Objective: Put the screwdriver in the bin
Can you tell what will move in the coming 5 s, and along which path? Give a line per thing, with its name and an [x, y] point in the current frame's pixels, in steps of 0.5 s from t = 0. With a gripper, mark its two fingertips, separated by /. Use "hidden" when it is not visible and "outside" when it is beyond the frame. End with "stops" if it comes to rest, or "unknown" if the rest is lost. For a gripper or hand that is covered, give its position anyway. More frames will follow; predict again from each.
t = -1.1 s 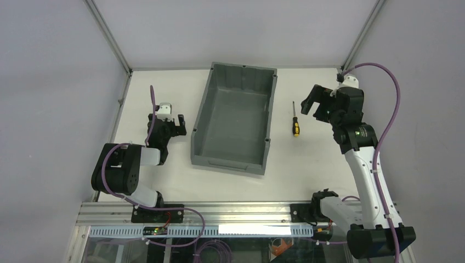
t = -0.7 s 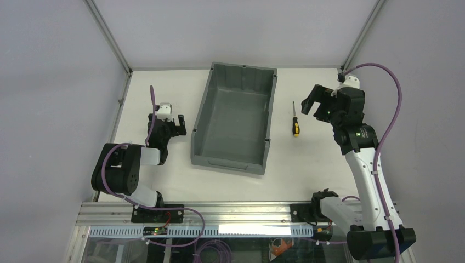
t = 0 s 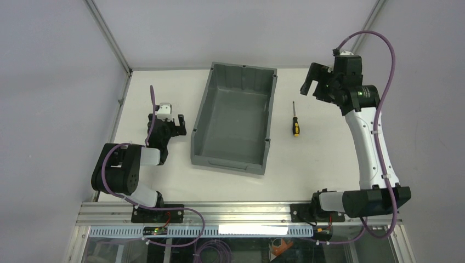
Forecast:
yellow and black screwdriver: [295, 120] [295, 120] [295, 120] [295, 120] [295, 120] [295, 120] [297, 118] [299, 113] [294, 95] [278, 86] [256, 93]
right gripper: [303, 94]/[317, 97] [296, 104]/[312, 107] [290, 116]/[312, 122] [288, 123]/[308, 128] [289, 127]/[305, 131] [292, 130]/[301, 131] [294, 128]/[301, 129] [296, 124]/[304, 125] [291, 107]/[299, 109] [274, 98]/[283, 100] [252, 106]/[261, 107]

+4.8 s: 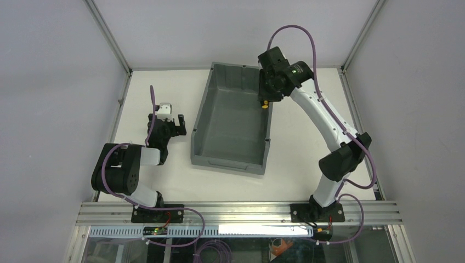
yellow and black screwdriver: [265, 88] [245, 99] [236, 111] [237, 117] stops
right gripper: [262, 100]/[270, 102] [241, 112]/[250, 112] [232, 123]/[241, 123] [232, 128]/[241, 129] [231, 130]/[242, 132] [227, 127]/[245, 130] [223, 108]/[247, 111] [252, 83]/[269, 88] [285, 88]/[298, 92] [289, 103]/[303, 107] [290, 113]/[302, 118]

